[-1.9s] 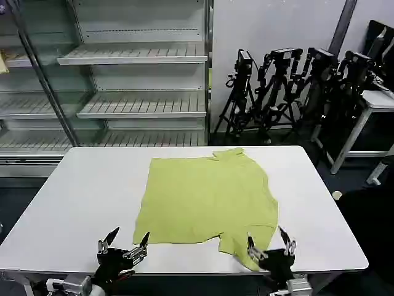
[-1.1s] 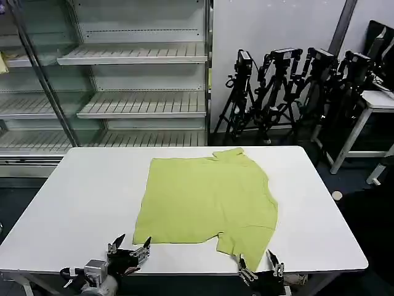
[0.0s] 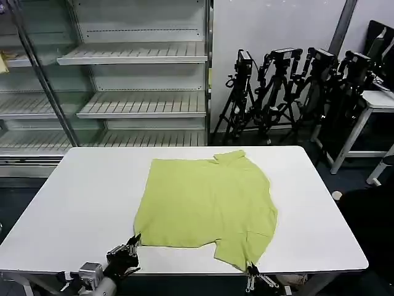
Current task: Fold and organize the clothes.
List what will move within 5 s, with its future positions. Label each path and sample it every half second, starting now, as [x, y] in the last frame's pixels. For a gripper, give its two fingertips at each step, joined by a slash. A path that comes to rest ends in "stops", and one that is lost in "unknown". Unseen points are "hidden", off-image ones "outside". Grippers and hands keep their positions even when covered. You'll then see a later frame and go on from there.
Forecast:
lime green T-shirt: [208, 207] [207, 203] [206, 199] [205, 195] [205, 195] [204, 194] [205, 194] [206, 195] [206, 198] [207, 206] [207, 213]
robot's left gripper: [139, 235]/[140, 235] [133, 226]/[134, 226] [137, 216]/[138, 216] [139, 207]/[140, 207] [142, 202]/[142, 203] [135, 201]/[156, 203] [133, 205]/[154, 206] [143, 215]/[144, 215] [146, 217]/[147, 218] [145, 222]/[146, 222] [137, 232]/[138, 232]
robot's right gripper: [252, 260]/[252, 260] [268, 235]/[268, 235] [270, 210]/[270, 210] [260, 194]/[260, 194] [253, 185]/[253, 185] [238, 185]/[258, 180] [241, 188]/[262, 183] [259, 203]/[279, 201] [271, 215]/[271, 215] [274, 221]/[274, 221] [276, 232]/[276, 232]

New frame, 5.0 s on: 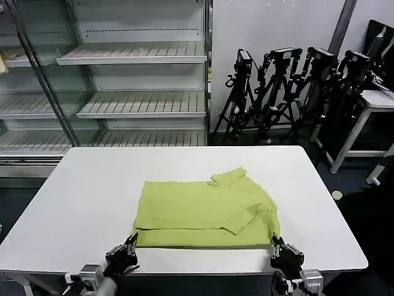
lime green T-shirt: [207, 213] [206, 218] [205, 222] [204, 225] [204, 225] [203, 225] [200, 222] [199, 220] [199, 217] [200, 218] [199, 225]
robot's left gripper: [137, 232]/[138, 232] [117, 246]/[141, 245] [111, 233]/[136, 233] [122, 211]/[145, 212] [132, 195]/[153, 197] [144, 189]/[144, 189] [144, 190]/[145, 190] [143, 190]/[144, 190] [140, 185]/[141, 185] [140, 188]/[140, 188] [140, 203]/[141, 203]
robot's right gripper: [276, 232]/[276, 232] [264, 246]/[288, 241] [269, 224]/[295, 219] [255, 189]/[278, 185] [238, 174]/[258, 171] [231, 171]/[249, 168] [240, 175]/[240, 175] [237, 172]/[237, 172] [240, 164]/[240, 164] [249, 168]/[249, 168] [257, 188]/[257, 188]

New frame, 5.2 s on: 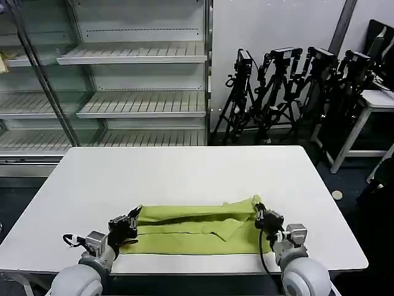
lime green T-shirt: [198, 229] [198, 229] [199, 230] [199, 231] [199, 231] [173, 228] [140, 225] [122, 223] [146, 221] [151, 222] [152, 224]
robot's left gripper: [140, 208]/[141, 208] [127, 209]/[148, 216] [122, 211]/[145, 215] [135, 223]/[136, 223] [138, 225]/[138, 225] [132, 224]/[133, 224] [83, 214]/[83, 214] [63, 199]/[63, 199] [124, 195]/[124, 195] [164, 204]/[165, 203] [170, 214]/[186, 209]
robot's right gripper: [258, 199]/[258, 199] [248, 212]/[270, 209] [255, 212]/[278, 210] [259, 215]/[283, 213] [261, 215]/[285, 214] [264, 213]/[288, 212] [266, 211]/[290, 210] [268, 214]/[292, 213] [274, 217]/[298, 217] stops

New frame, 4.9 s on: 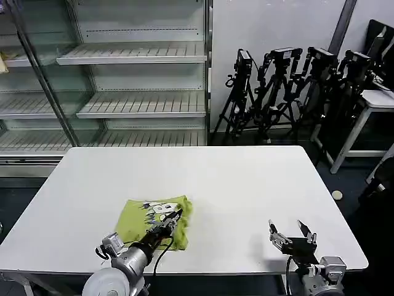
lime green T-shirt: [152, 224] [153, 224] [154, 224] [156, 224] [160, 223] [165, 223] [154, 221] [57, 199] [50, 198] [111, 210] [143, 209]
robot's left gripper: [170, 214]/[185, 208] [144, 209]/[161, 204] [107, 213]/[125, 206] [121, 220]/[138, 215] [138, 216]/[138, 216] [140, 215]/[140, 215] [135, 212]/[135, 212] [57, 191]/[57, 191] [39, 172]/[40, 172] [128, 201]/[129, 201] [168, 202]/[168, 202]
robot's right gripper: [275, 217]/[299, 217] [271, 215]/[295, 214] [266, 214]/[290, 213] [270, 215]/[294, 215] [274, 217]/[298, 217] [276, 217]/[301, 218] [278, 214]/[304, 215] [271, 211]/[296, 211] [272, 209]/[297, 209] [276, 213]/[302, 213] [275, 213]/[302, 213]

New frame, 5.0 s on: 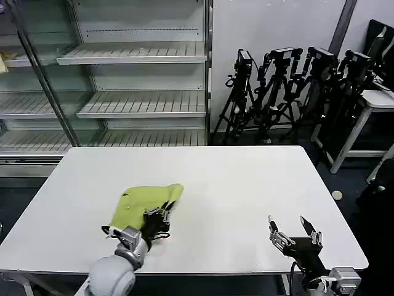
lime green T-shirt: [143, 209] [159, 209] [160, 209] [160, 209] [160, 209] [160, 209] [161, 209] [163, 210] [165, 212] stops
robot's left gripper: [168, 202]/[168, 202] [179, 196]/[199, 203] [163, 198]/[184, 202] [94, 197]/[119, 197] [64, 204]/[93, 202] [59, 207]/[88, 204] stops
robot's right gripper: [275, 213]/[302, 213] [277, 210]/[304, 210] [275, 205]/[302, 203] [261, 201]/[287, 197] [208, 209]/[230, 200] [176, 220]/[197, 207] [179, 221]/[197, 210] [196, 216]/[196, 216] [199, 223]/[199, 223] [190, 226]/[211, 215] [209, 207]/[233, 199]

